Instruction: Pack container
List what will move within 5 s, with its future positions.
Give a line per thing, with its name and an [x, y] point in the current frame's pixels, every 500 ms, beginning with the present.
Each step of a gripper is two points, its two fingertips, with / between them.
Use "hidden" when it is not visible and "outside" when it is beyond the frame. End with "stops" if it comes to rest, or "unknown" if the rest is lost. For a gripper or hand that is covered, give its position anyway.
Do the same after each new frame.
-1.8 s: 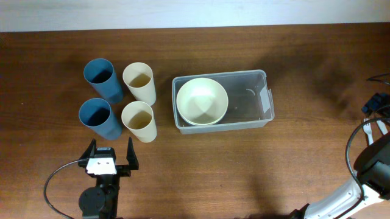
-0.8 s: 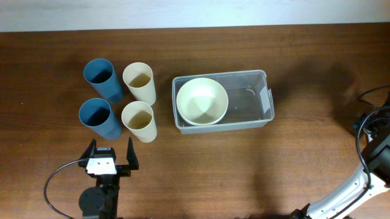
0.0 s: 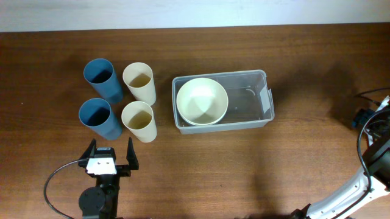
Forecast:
white plastic fork: [369, 136] [362, 144] [352, 147] [348, 146] [344, 145] [339, 143] [336, 140] [329, 132] [317, 116] [305, 89] [258, 74]
robot's right gripper: [353, 129]/[374, 142] [350, 131]/[364, 143] [344, 138]/[354, 149] [341, 140]/[352, 151] [338, 139]/[346, 144] [335, 139]/[338, 141] [330, 138]/[336, 142] [331, 133]/[332, 135] [315, 114]/[316, 114] [302, 82]/[302, 82] [256, 70]/[256, 70]

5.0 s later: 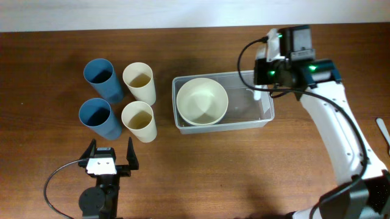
white plastic fork: [258, 74] [255, 82] [252, 92] [250, 101] [249, 106] stops
robot's right gripper: [256, 70]/[256, 70] [253, 79]/[253, 79] [253, 87]/[253, 87] [250, 92]/[256, 92] [255, 78]/[267, 77] [339, 82]/[355, 92] [375, 119]/[385, 135] outside outside [374, 119]/[389, 130] [376, 127]/outside

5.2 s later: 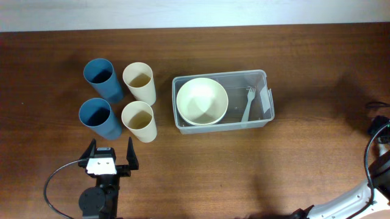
white plastic spoon: [382, 138] [377, 140] [371, 142] [360, 136] [348, 126] [346, 125] [346, 125] [346, 123] [346, 122] [347, 120] [348, 120]
robot's right gripper: [372, 132]/[389, 142] [370, 136]/[383, 147] [366, 148]/[368, 150] [355, 143]/[355, 143] [339, 133]/[339, 133] [339, 128]/[339, 128] [333, 127]/[345, 138] [330, 134]/[342, 146] [334, 140]/[336, 142] [334, 137]/[338, 142] [334, 122]/[348, 137]

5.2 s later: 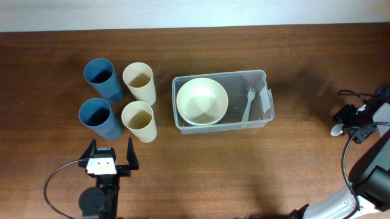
white plastic spoon: [349, 119] [349, 119] [347, 118] [342, 113] [336, 110] [336, 110] [336, 111] [334, 111] [333, 110] [333, 108] [333, 105]
robot's right gripper: [335, 120]/[348, 134] [334, 122]/[345, 133] [335, 123]/[343, 132] [330, 119]/[333, 123] [331, 117]/[331, 118] [331, 117]/[331, 117] [331, 120]/[331, 120] [331, 121]/[333, 122] [326, 118]/[327, 118] [322, 116]/[329, 119] [323, 101]/[332, 109]

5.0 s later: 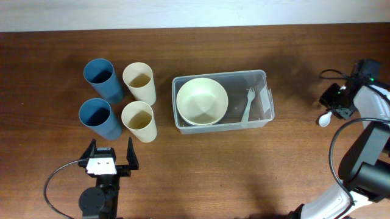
white plastic spoon: [333, 105] [335, 107] [338, 109] [338, 113] [326, 109] [298, 90] [276, 87] [257, 90] [258, 96] [259, 100] [258, 102]
robot's right gripper: [323, 101]/[332, 109] [328, 108]/[336, 117] [331, 114]/[337, 119] [331, 120]/[333, 122] [337, 117]/[337, 117] [302, 89]/[302, 89] [268, 83]/[268, 83] [255, 91]/[255, 91] [256, 94]/[256, 94] [256, 99]/[262, 99] [257, 95]/[264, 95]

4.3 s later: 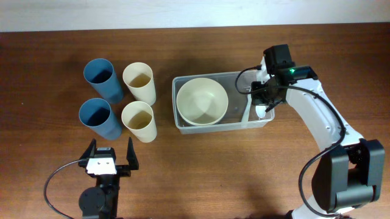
robot's left gripper: [95, 140]/[129, 138] [95, 140]/[129, 138] [95, 140]/[129, 138] [101, 135]/[135, 137] [94, 126]/[131, 129] [93, 76]/[130, 80] [120, 76]/[149, 79] [138, 102]/[167, 105] [133, 104]/[164, 106] [138, 113]/[163, 114] [145, 117]/[163, 119]
robot's right gripper: [258, 98]/[259, 98] [256, 99]/[263, 99] [264, 78]/[274, 78] [319, 75]/[345, 87] [352, 83]/[382, 107] stops

